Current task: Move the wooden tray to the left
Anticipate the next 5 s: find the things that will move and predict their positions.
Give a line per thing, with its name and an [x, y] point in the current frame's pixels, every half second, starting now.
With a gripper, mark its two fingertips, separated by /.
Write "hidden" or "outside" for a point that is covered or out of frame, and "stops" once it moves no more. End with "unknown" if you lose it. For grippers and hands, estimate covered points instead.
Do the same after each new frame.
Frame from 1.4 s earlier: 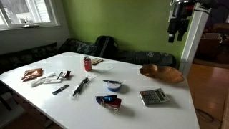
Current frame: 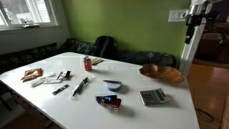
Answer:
wooden tray: [162, 73] [162, 73] [162, 73] [162, 73] [162, 73] [162, 73] [162, 73] [161, 73] [162, 69] [158, 63] [139, 55]
gripper: [188, 44]/[187, 43] [186, 47]/[185, 45] [186, 54]/[187, 53] [181, 61]/[181, 61] [178, 66]/[179, 63] [175, 69]/[174, 65] [170, 70]/[169, 67] [167, 70]/[167, 70] [169, 64]/[170, 63] [169, 62]/[169, 61] [152, 55]/[151, 54]

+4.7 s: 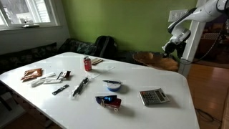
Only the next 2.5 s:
wooden tray: [156, 61] [134, 56] [123, 57] [117, 60] [111, 66] [111, 68]
gripper: [165, 60]/[165, 59] [144, 55]/[143, 54] [138, 57]/[138, 57] [131, 59]/[130, 59] [123, 65]/[123, 64] [128, 66]/[125, 62]

